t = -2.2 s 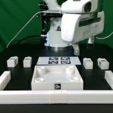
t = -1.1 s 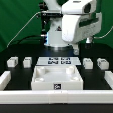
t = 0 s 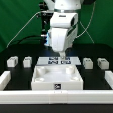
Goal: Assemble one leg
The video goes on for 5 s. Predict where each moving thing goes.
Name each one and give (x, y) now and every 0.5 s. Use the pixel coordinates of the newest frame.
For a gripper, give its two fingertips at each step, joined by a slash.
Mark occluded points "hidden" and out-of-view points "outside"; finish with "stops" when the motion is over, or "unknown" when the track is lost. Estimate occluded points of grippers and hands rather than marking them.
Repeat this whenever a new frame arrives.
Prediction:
white square tabletop: (57, 78) (57, 78) (57, 78) (57, 78) (57, 78) (56, 77) (58, 78) (64, 80) (72, 82) (80, 84) (85, 84)
gripper: (64, 59)/(68, 53) (62, 61)/(62, 54) (59, 68)/(58, 60) (58, 72)/(57, 64) (58, 71)/(57, 66) (58, 68)/(57, 67) (58, 68)/(57, 67) (64, 70)/(64, 69) (76, 74)/(76, 73) (78, 74)/(78, 73) (86, 74)/(86, 73)

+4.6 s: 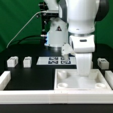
white square tabletop: (81, 84) (86, 84) (88, 84) stops
gripper: (80, 74)/(80, 73) (86, 74)/(86, 73) (86, 77)/(85, 70) (86, 76)/(85, 67) (86, 73)/(85, 65) (84, 73)/(87, 65) (88, 63)/(102, 60) (87, 64)/(102, 61) (99, 63)/outside (98, 61)/outside (100, 63)/outside

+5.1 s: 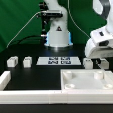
white table leg with markers: (103, 63) (103, 63) (103, 63) (103, 63) (103, 63) (104, 63) (105, 63) (104, 53) (104, 52) (104, 51) (100, 55)
gripper: (100, 63)/outside (100, 64)/outside (98, 63)/(112, 62) (99, 66)/outside (98, 66)/(112, 65) (101, 66)/(108, 65) (102, 66)/(108, 65) (101, 53)/(108, 53) (103, 54)/(110, 54) (101, 50)/(109, 49) (101, 51)/(108, 50)

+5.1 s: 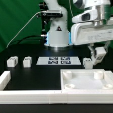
white table leg with markers: (99, 56) (104, 54) (99, 57) (99, 58) (101, 59) (103, 61) (105, 62) (109, 65) (110, 68) (109, 70) (110, 72)
gripper: (97, 54)/(104, 53) (101, 53)/(109, 52) (97, 55)/(105, 54) (98, 54)/(106, 53) (96, 57)/(104, 56) (104, 55)/(112, 54) (101, 58)/(110, 57) (105, 59)/outside (108, 62)/outside (108, 65)/outside (107, 66)/outside

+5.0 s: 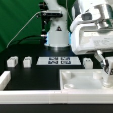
white table leg with markers: (110, 72) (109, 75) (109, 75) (108, 75) (107, 75) (107, 75) (109, 75) (109, 75) (108, 75) (108, 75) (107, 75)
gripper: (107, 66)/outside (107, 70)/outside (107, 71)/outside (103, 72)/outside (101, 66)/outside (101, 68)/outside (106, 66)/outside (104, 67)/outside (101, 67)/outside (96, 69)/outside (98, 70)/outside

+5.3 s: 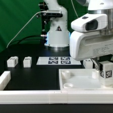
white table leg with markers: (107, 75) (107, 75) (108, 75) (108, 75) stops
gripper: (101, 70)/(110, 68) (102, 69)/(111, 68) (103, 68)/outside (106, 68)/outside (105, 66)/outside (100, 70)/outside (101, 73)/outside (103, 73)/outside (105, 72)/(112, 70) (104, 71)/outside (107, 70)/outside

